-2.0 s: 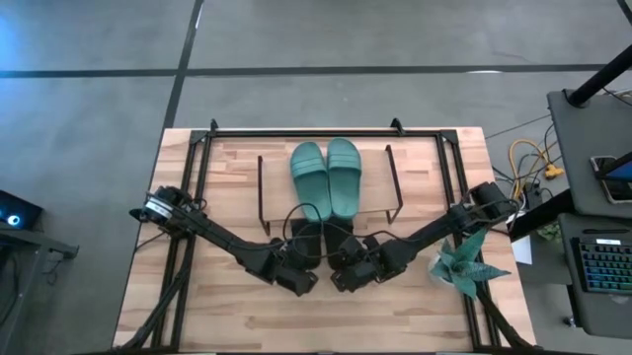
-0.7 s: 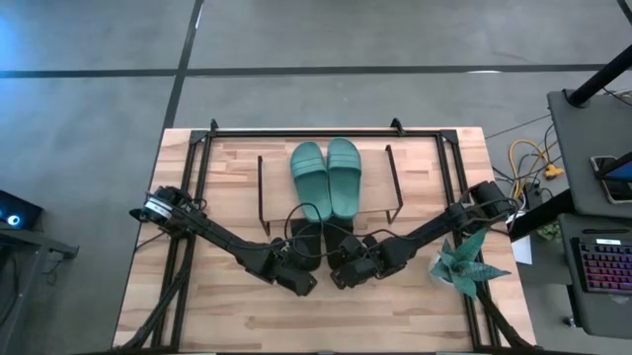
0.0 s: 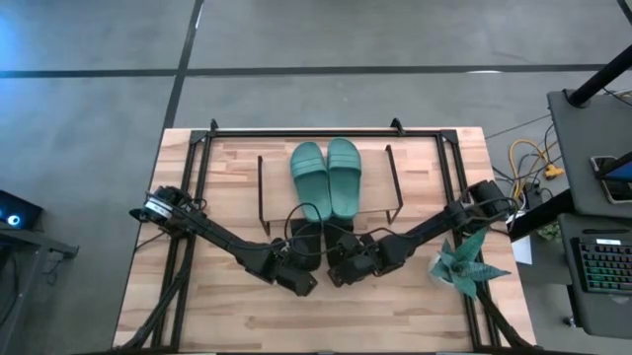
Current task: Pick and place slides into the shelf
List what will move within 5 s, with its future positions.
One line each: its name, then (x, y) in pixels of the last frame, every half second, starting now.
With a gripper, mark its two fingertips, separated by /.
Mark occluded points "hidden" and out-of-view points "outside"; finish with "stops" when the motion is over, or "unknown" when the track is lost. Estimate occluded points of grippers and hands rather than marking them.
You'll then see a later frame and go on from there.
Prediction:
robot's left gripper: (307, 267)/(308, 268) (307, 267)/(308, 268) (308, 268)/(308, 269) (309, 269)/(310, 270) (304, 265)/(305, 266) (293, 261)/(294, 262) (299, 246)/(300, 247) (307, 243)/(308, 244) (299, 242)/(300, 243) (292, 248)/(293, 249) (295, 235)/(296, 236)

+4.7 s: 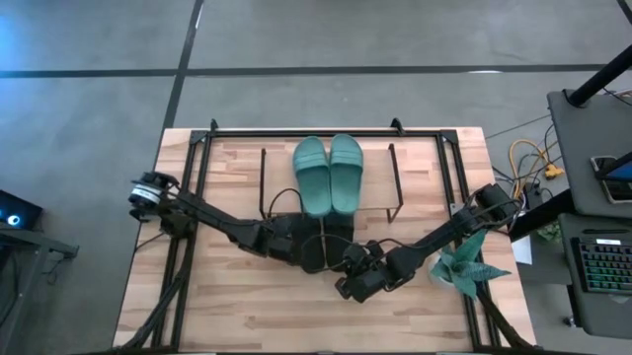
black slide sandal: (308, 238) (312, 236) (314, 235) (314, 235) (314, 231) (314, 226) (314, 220) (313, 211) stops
black slide sandal: (339, 237) (342, 237) (344, 238) (344, 242) (345, 244) (345, 244) (345, 245) (344, 244) (343, 239) (343, 225) (343, 219)
robot's left gripper: (292, 241)/(293, 242) (296, 233)/(297, 233) (293, 231)/(294, 232) (301, 264)/(301, 265) (312, 281)/(313, 282) (322, 275)/(322, 276) (320, 251)/(321, 251) (325, 254)/(325, 255) (323, 279)/(323, 280) stops
robot's right gripper: (343, 265)/(343, 265) (344, 265)/(344, 265) (346, 266)/(346, 266) (350, 279)/(350, 279) (355, 284)/(355, 284) (360, 292)/(360, 292) (360, 289)/(360, 289) (361, 288)/(361, 288) (354, 278)/(354, 278) (348, 258)/(348, 258) (347, 256)/(347, 256)

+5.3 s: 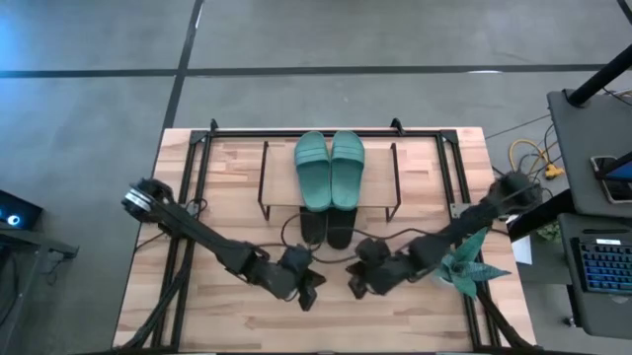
robot's left gripper: (325, 278)/(325, 279) (311, 246)/(311, 247) (296, 253)/(296, 254) (281, 248)/(281, 249) (269, 242)/(270, 243) (265, 241)/(265, 242) (267, 239)/(267, 240) (257, 216)/(257, 217) (246, 228)/(246, 229) (247, 214)/(247, 215) (233, 185)/(233, 186)
robot's right gripper: (347, 269)/(347, 269) (362, 258)/(362, 258) (357, 261)/(357, 261) (347, 252)/(347, 252) (342, 252)/(342, 252) (340, 241)/(340, 241) (336, 258)/(336, 258) (332, 257)/(332, 257) (331, 257)/(331, 257) (340, 227)/(340, 227) (379, 205)/(379, 205)

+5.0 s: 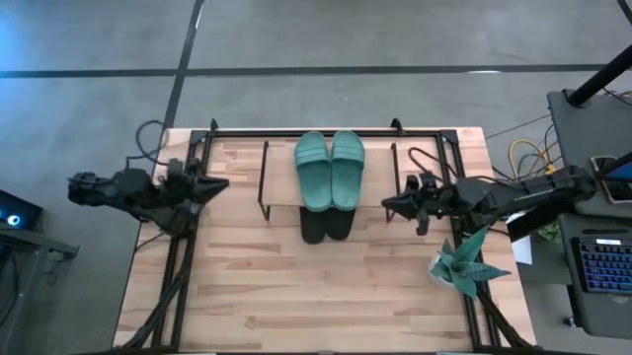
robot's left gripper: (233, 185)/(233, 186) (213, 175)/(213, 176) (226, 183)/(226, 185) (239, 193)/(239, 194) (245, 199)/(245, 199) (243, 193)/(243, 193) (241, 188)/(241, 189) (245, 200)/(245, 201) (246, 212)/(245, 213) stops
robot's right gripper: (379, 205)/(379, 205) (394, 204)/(394, 204) (395, 198)/(395, 198) (394, 204)/(394, 204) (392, 209)/(392, 209) (392, 210)/(392, 210) (392, 208)/(392, 208) (393, 219)/(393, 219) (394, 225)/(394, 225) stops

